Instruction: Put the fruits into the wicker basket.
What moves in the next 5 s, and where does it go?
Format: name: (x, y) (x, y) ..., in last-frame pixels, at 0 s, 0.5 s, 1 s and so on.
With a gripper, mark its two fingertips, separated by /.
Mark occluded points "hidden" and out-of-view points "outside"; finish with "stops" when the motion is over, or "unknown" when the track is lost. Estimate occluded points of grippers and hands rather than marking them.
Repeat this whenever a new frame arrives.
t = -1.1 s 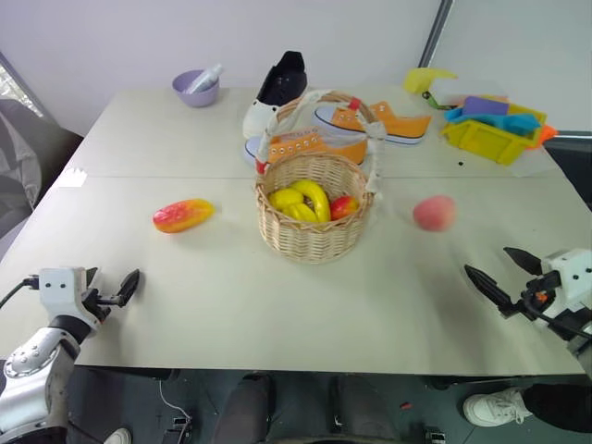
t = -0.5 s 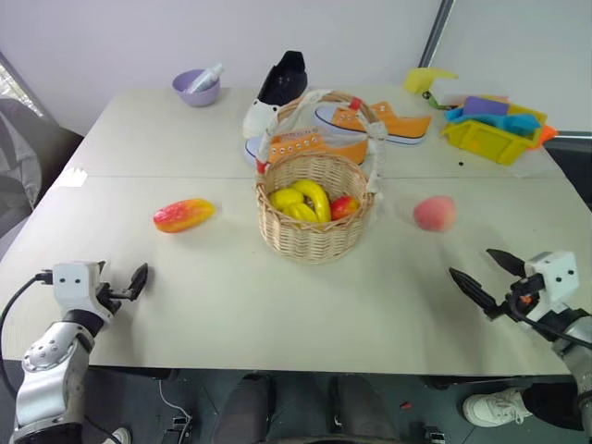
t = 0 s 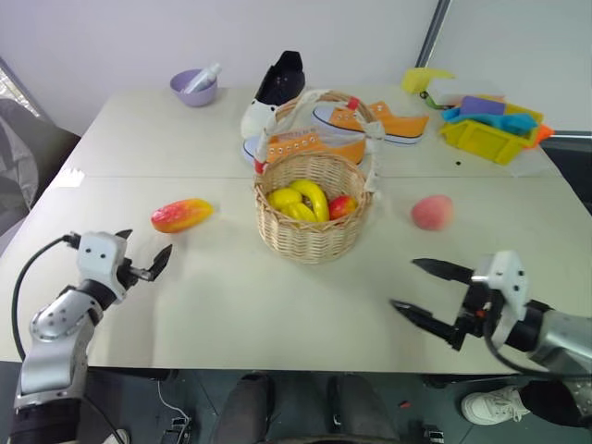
red-yellow mango: (182, 216) (182, 216) (178, 217) (219, 199) (329, 153) (320, 180) (315, 199) stops
pink peach: (434, 213) (434, 213) (434, 213) (434, 213) (434, 213) (434, 213) (432, 212) (412, 208) (338, 192) (301, 169) (285, 176)
left gripper: (133, 229)/(172, 244) (154, 186)/(183, 212) (167, 197)/(189, 220) (213, 184)/(234, 207) (316, 139)/(343, 166) (291, 173)/(311, 209) (276, 204)/(291, 247) (272, 215)/(286, 259) (242, 203)/(259, 243) (245, 201)/(262, 244) (253, 201)/(272, 243)
right gripper: (389, 301)/(412, 261) (343, 314)/(359, 263) (333, 318)/(351, 267) (334, 306)/(354, 257) (347, 277)/(370, 230) (385, 237)/(415, 209) (414, 206)/(445, 194) (401, 203)/(423, 192) (325, 195)/(345, 169) (294, 164)/(320, 148) (329, 163)/(354, 151)

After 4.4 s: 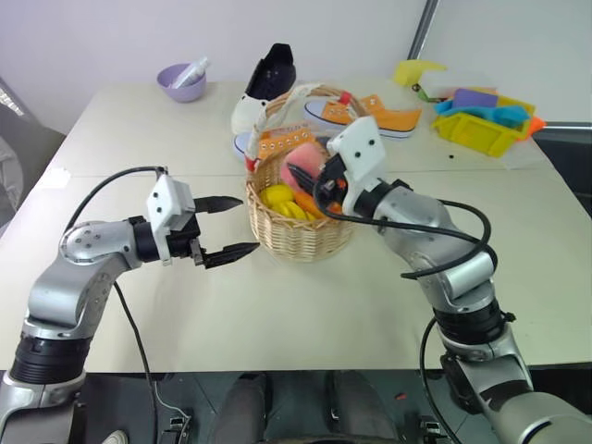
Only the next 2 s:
red-yellow mango: (315, 199) (315, 199) (315, 199) (403, 160) (499, 185)
pink peach: (304, 167) (289, 174) (273, 181) (366, 141) (471, 152)
wicker basket: (314, 189) (311, 187) (308, 186) (403, 146) (489, 170)
left gripper: (243, 202)/(260, 244) (251, 201)/(270, 243) (259, 200)/(280, 241) (254, 204)/(275, 242) (259, 195)/(281, 231)
right gripper: (287, 164)/(314, 148) (322, 163)/(347, 150) (357, 163)/(381, 153) (479, 127)/(493, 125) (566, 166)/(580, 161)

